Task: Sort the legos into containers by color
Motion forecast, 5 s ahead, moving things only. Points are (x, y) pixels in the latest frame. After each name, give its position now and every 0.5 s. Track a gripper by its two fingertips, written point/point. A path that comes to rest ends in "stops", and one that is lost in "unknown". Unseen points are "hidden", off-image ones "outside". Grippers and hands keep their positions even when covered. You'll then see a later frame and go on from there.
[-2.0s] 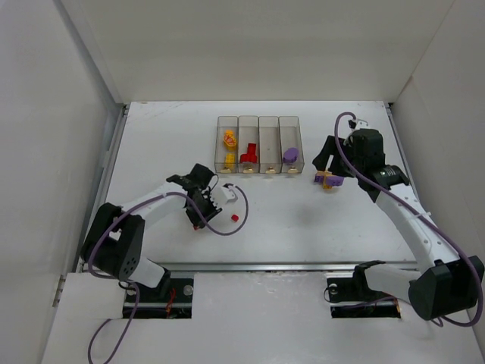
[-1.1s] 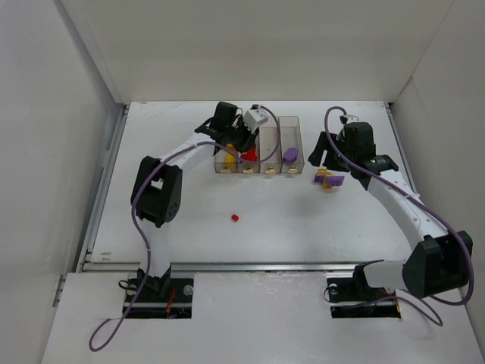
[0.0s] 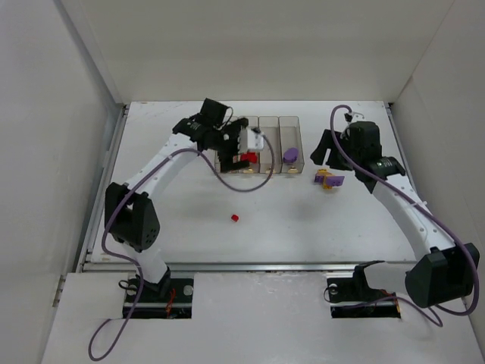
small red cube lego: (235, 218) (235, 218) hidden hidden hidden hidden hidden hidden (254, 133) stops
robot's left gripper: (242, 141)/(242, 169) (237, 199)/(220, 221) (246, 206)/(233, 222) (238, 218)/(236, 221) (241, 206)/(240, 209) (246, 144)/(248, 147) (249, 133)/(256, 139) (246, 130)/(256, 139) (217, 106)/(237, 126) (224, 123)/(243, 139) (226, 127)/(244, 144)
robot's right gripper: (311, 155)/(330, 159) (311, 160)/(330, 163) (312, 164)/(331, 168) (312, 165)/(330, 168) (311, 165)/(330, 168) (311, 165)/(329, 168) (311, 152)/(335, 157) (330, 155)/(352, 168) (331, 172)/(346, 190) (330, 169)/(341, 187) (331, 173)/(337, 183)

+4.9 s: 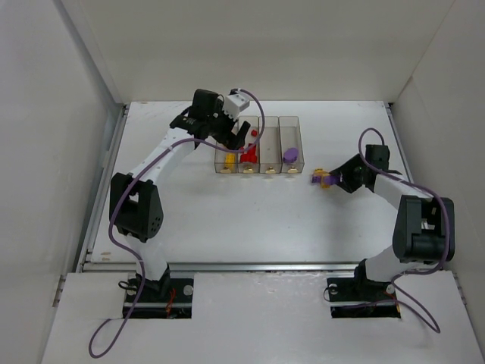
purple sloped lego: (333, 180) (330, 182) (325, 171) (306, 178) (302, 180) (301, 179) (301, 182) (303, 184) (293, 146) (289, 133) (288, 138)
yellow lego with patterned face: (318, 174) (314, 177) (308, 172) (289, 180) (286, 183) (285, 181) (282, 182) (269, 184) (250, 183) (245, 182) (245, 181)
purple rectangular lego: (317, 179) (315, 183) (313, 171) (294, 178) (291, 180) (290, 178) (286, 178) (272, 179) (253, 178) (248, 176) (248, 175)
yellow lego with black stripes: (324, 180) (322, 182) (318, 171) (299, 178) (296, 180) (294, 178) (291, 179) (278, 181) (259, 180) (254, 179) (254, 177)
robot's left gripper: (226, 127)/(244, 144) (227, 130)/(244, 147) (246, 149)/(252, 172) (274, 164)/(275, 183) (280, 170)/(282, 185) (283, 178)/(283, 182) (278, 178)/(279, 183) (268, 183)/(269, 188) (243, 183)/(244, 188) (241, 180)/(243, 185) (242, 178)/(244, 184)
robot's right gripper: (331, 173)/(337, 183) (330, 174)/(335, 181) (322, 162)/(329, 164) (300, 168)/(307, 166) (296, 169)/(302, 167) (295, 167)/(301, 165) (296, 170)/(302, 168) (300, 181)/(307, 180) (289, 135)/(297, 136) (286, 122)/(299, 124) (279, 128)/(298, 127)

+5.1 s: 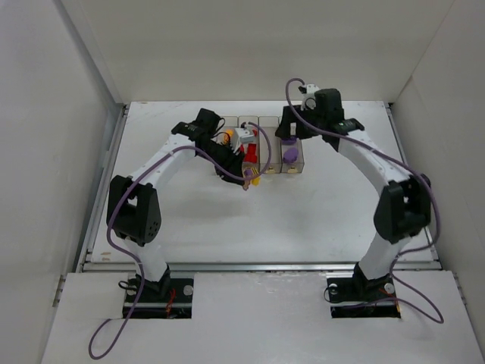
yellow lego with patterned face: (246, 180) (253, 171) (255, 170) (245, 158) hidden (257, 138) (255, 133) (254, 127) (256, 129) (253, 134) (244, 140)
purple rectangular lego: (249, 174) (256, 162) (258, 161) (250, 156) (255, 146) (264, 137) (263, 132) (262, 125) (264, 127) (269, 132) (277, 136)
yellow lego with black stripes: (255, 177) (261, 164) (263, 162) (255, 158) (259, 147) (270, 137) (269, 134) (268, 128) (271, 130) (276, 134) (286, 136)
robot's left gripper: (243, 177)/(245, 183) (250, 167)/(252, 172) (252, 166)/(254, 171) (243, 157)/(245, 165) (248, 140)/(249, 149) (259, 132)/(260, 142) (259, 133)/(260, 142) (256, 125)/(258, 133) (260, 129)/(262, 138) (259, 131)/(260, 140) (245, 140)/(247, 148)
robot's right gripper: (276, 133)/(295, 130) (259, 168)/(270, 157) (257, 169)/(264, 163) (271, 164)/(275, 161) (268, 151)/(271, 153) (269, 129)/(264, 135) (269, 129)/(264, 139) (271, 132)/(266, 141) (271, 128)/(266, 135) (270, 130)/(267, 134) (283, 134)/(282, 136)

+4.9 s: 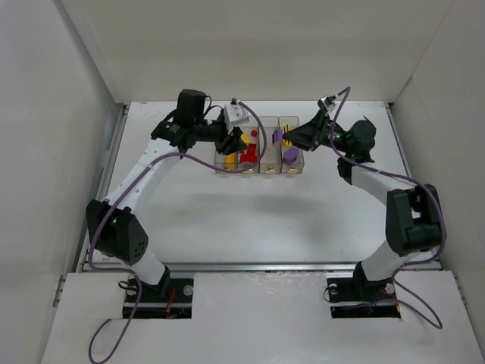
yellow lego with patterned face: (244, 140) (243, 143) hidden (231, 140) (231, 146) (231, 149) (231, 151) hidden hidden hidden hidden
purple rectangular lego: (277, 136) (277, 136) (314, 130) (312, 141) (312, 145) (312, 148) (312, 149) (301, 149) (286, 149) hidden hidden
yellow lego with black stripes: (286, 136) (286, 136) (322, 130) (321, 140) (320, 145) (320, 148) (320, 149) (309, 148) (294, 149) (295, 149) hidden
robot's left gripper: (247, 138)/(249, 146) (243, 142)/(246, 150) (268, 147)/(272, 152) (243, 129)/(249, 133) (227, 135)/(234, 138) (223, 141)/(235, 146) (224, 139)/(237, 148) (249, 121)/(251, 153) (283, 148)/(276, 180) (282, 133)/(282, 165) (284, 143)/(284, 163)
robot's right gripper: (283, 135)/(281, 137) (282, 134)/(282, 136) (318, 128)/(318, 130) (317, 138)/(317, 140) (316, 142)/(317, 145) (316, 146)/(317, 148) (316, 147)/(317, 149) (306, 147)/(308, 149) (288, 150)/(290, 151) (285, 149)/(287, 150) (282, 152)/(284, 153)

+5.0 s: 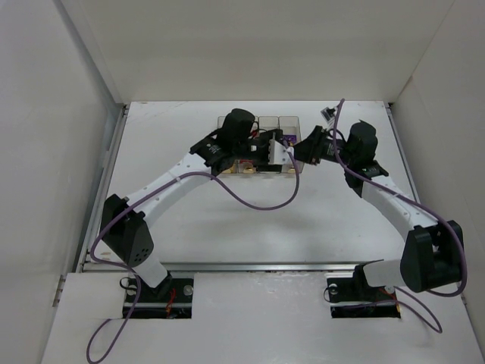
yellow lego with black stripes: hidden hidden (314, 147) (332, 150) (336, 153) (302, 140) (248, 133) (225, 141) (223, 154) stops
robot's left gripper: (284, 145)/(284, 162) (283, 149)/(282, 159) (268, 145)/(269, 154) (288, 145)/(292, 150) (285, 138)/(299, 155) (257, 110)/(278, 123) (132, 115)/(162, 114) (135, 140)/(164, 138) (137, 140)/(165, 138) (128, 143)/(158, 139) (128, 145)/(158, 140)
robot's right gripper: (282, 153)/(284, 154) (284, 152)/(286, 153) (310, 145)/(313, 147) (332, 146)/(336, 149) (332, 152)/(338, 154) (309, 142)/(315, 143) (229, 132)/(235, 132) (219, 135)/(230, 138) (226, 130)/(245, 134) (387, 93)/(412, 111) (397, 129)/(424, 147)

